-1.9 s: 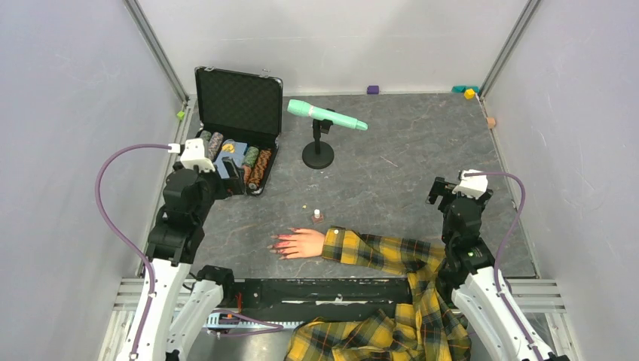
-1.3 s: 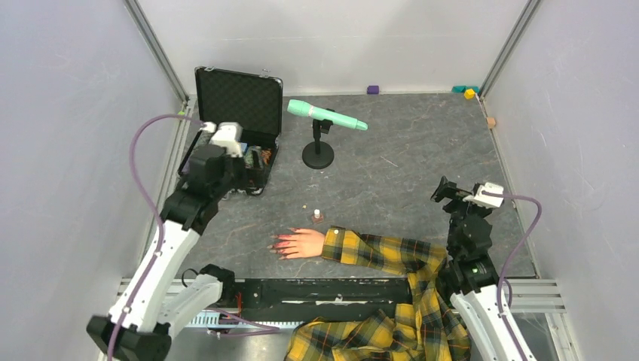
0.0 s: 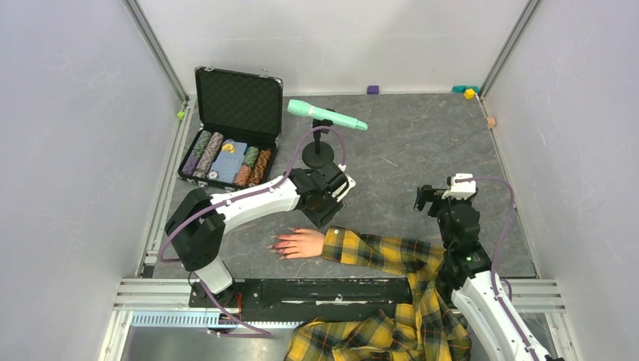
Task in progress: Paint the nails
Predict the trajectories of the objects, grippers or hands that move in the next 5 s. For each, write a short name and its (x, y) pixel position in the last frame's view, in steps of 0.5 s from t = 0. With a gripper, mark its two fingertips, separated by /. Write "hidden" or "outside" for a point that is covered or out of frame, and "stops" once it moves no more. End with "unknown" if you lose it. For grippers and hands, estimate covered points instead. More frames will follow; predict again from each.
nail polish bottle with white cap: hidden (318, 215) (318, 215) (331, 216) (339, 221) (344, 229) (344, 230) (343, 231) (346, 227) stops
robot's left gripper: (310, 212)/(322, 224) (316, 210)/(324, 218) (316, 213)/(320, 218) (323, 214)/(325, 216) (335, 219)/(336, 221) (339, 227)/(340, 229) (339, 228)/(340, 230) (339, 228)/(341, 230) (334, 207)/(343, 228) (342, 215)/(347, 231) (346, 223)/(348, 228)
robot's right gripper: (419, 187)/(449, 188) (418, 188)/(448, 189) (417, 189)/(447, 189) (405, 193)/(433, 190) (357, 225)/(370, 203) (345, 241)/(350, 220) (340, 245)/(342, 230) (341, 238)/(341, 234) (344, 233)/(345, 228) stops

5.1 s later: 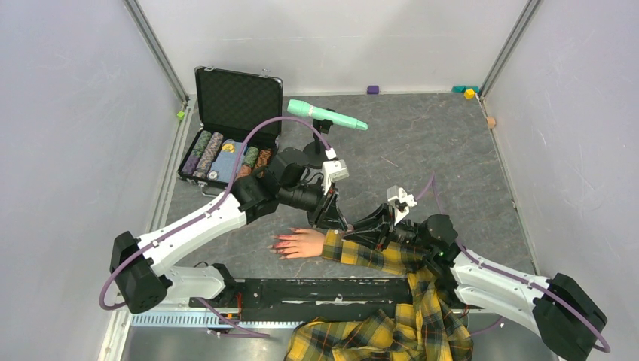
nail polish bottle with white cap: (346, 226) (347, 226) (349, 221) (349, 218) (345, 206) (330, 187) (324, 180) (329, 171) (327, 173) (320, 181) (318, 185)
robot's left gripper: (346, 224)/(347, 228) (347, 225)/(348, 225) (348, 216)/(348, 216) (347, 215)/(348, 215) (344, 203)/(345, 203) (331, 183)/(331, 183) (321, 171)/(321, 171) (296, 164)/(313, 168) (301, 162)/(315, 173) (312, 168)/(320, 184) (314, 174)/(320, 193)
robot's right gripper: (343, 234)/(344, 229) (343, 236)/(346, 219) (346, 235)/(348, 216) (346, 225)/(346, 220) (344, 212)/(346, 208) (331, 192)/(336, 189) (321, 180)/(327, 177) (329, 173)/(335, 171) (325, 175)/(328, 171) (317, 192)/(317, 187) (316, 195)/(316, 190)

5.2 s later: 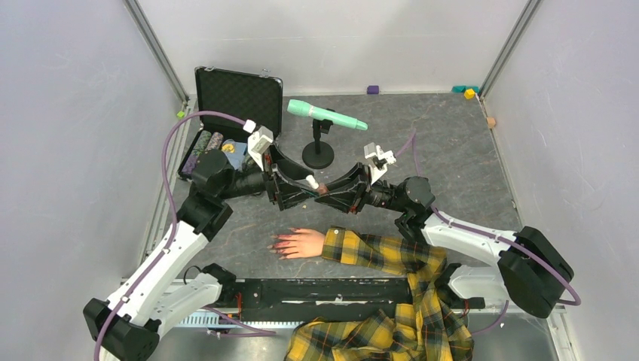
nail polish bottle with white cap: (318, 185) (316, 188) (317, 186) (318, 184) (319, 184) (319, 185) (322, 184) (326, 176) (329, 170) (323, 181) (322, 184)
robot's left gripper: (314, 173)/(319, 191) (316, 178)/(318, 185) (317, 177)/(318, 179) (318, 173)/(319, 175) (320, 173)/(321, 173) (321, 175)/(323, 176) (319, 174)/(324, 175) (305, 172)/(322, 177) (315, 171)/(326, 183) stops
robot's right gripper: (316, 195)/(316, 190) (315, 197)/(315, 192) (314, 195)/(315, 190) (317, 190)/(319, 185) (318, 188)/(322, 185) (319, 190)/(324, 187) (319, 187)/(325, 185) (339, 171)/(345, 169) (329, 177)/(332, 173) (320, 192)/(322, 187) (319, 195)/(320, 190)

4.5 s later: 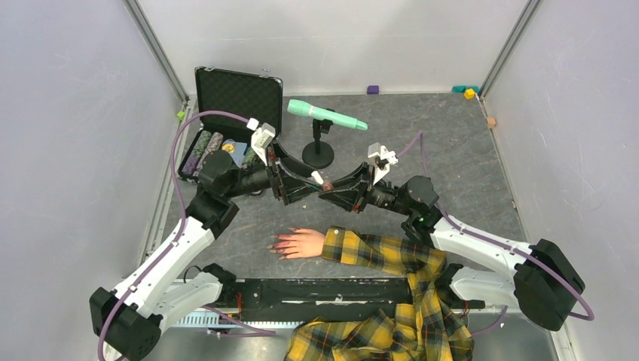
nail polish bottle with white cap: (323, 182) (322, 185) (322, 186) (323, 184) (323, 185) (326, 185) (344, 169) (344, 166) (331, 176) (328, 185) (326, 189)
robot's left gripper: (318, 172)/(323, 186) (321, 175)/(324, 184) (323, 177)/(323, 179) (323, 174)/(324, 176) (326, 177)/(328, 177) (326, 178)/(328, 178) (312, 180)/(330, 182) (307, 172)/(324, 178) (317, 172)/(326, 188) (324, 178)/(326, 194) (326, 182)/(327, 191)
robot's right gripper: (320, 192)/(321, 187) (319, 195)/(320, 190) (318, 194)/(319, 189) (319, 190)/(321, 186) (323, 190)/(327, 187) (323, 190)/(329, 187) (338, 175)/(344, 173) (348, 170)/(353, 168) (328, 188)/(330, 183) (328, 197)/(328, 192) (326, 199)/(326, 194)

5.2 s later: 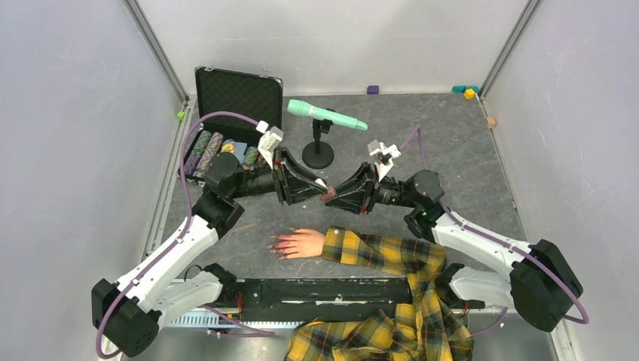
nail polish bottle with white cap: (326, 189) (326, 188) (326, 187) (325, 186) (330, 181) (341, 172) (354, 160) (346, 174) (335, 190) (329, 195) (326, 197)
robot's left gripper: (327, 183)/(328, 189) (327, 182)/(328, 183) (327, 178)/(327, 178) (327, 179)/(327, 179) (324, 176)/(325, 176) (309, 172)/(327, 181) (301, 169)/(319, 180) (313, 172)/(325, 190) (320, 177)/(326, 200) (321, 179)/(327, 199) (323, 183)/(327, 195)
robot's right gripper: (325, 200)/(325, 195) (325, 197)/(325, 193) (324, 192)/(326, 188) (323, 192)/(328, 188) (322, 187)/(328, 184) (332, 177)/(338, 174) (352, 164)/(358, 162) (340, 181)/(342, 177) (333, 203)/(333, 197) (328, 205)/(328, 200) (324, 206)/(323, 201)

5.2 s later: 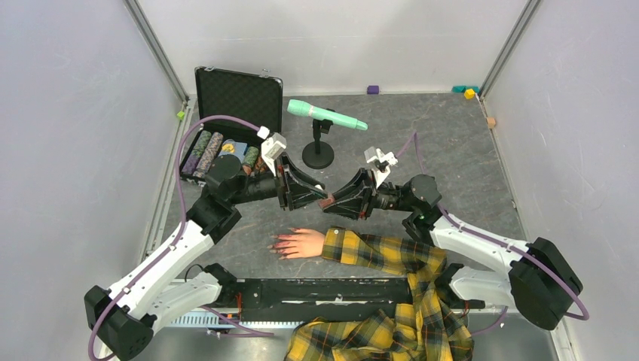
nail polish bottle with white cap: (324, 197) (324, 196) (323, 192) (323, 188) (323, 183) (327, 171) (320, 176) (311, 186) (311, 188) (312, 187) (312, 180)
robot's left gripper: (325, 186)/(327, 194) (326, 188)/(327, 190) (322, 179)/(323, 180) (324, 178)/(326, 179) (322, 175)/(324, 176) (301, 168)/(318, 179) (303, 166)/(319, 180) (314, 173)/(321, 189) (318, 180)/(319, 184) (318, 176)/(318, 178) (315, 169)/(316, 170)
robot's right gripper: (323, 207)/(323, 202) (322, 206)/(322, 200) (318, 195)/(321, 190) (320, 192)/(325, 188) (319, 188)/(325, 185) (327, 176)/(333, 173) (319, 180)/(323, 175) (311, 199)/(312, 193) (310, 199)/(311, 193) (310, 193)/(312, 188) (309, 184)/(314, 180)

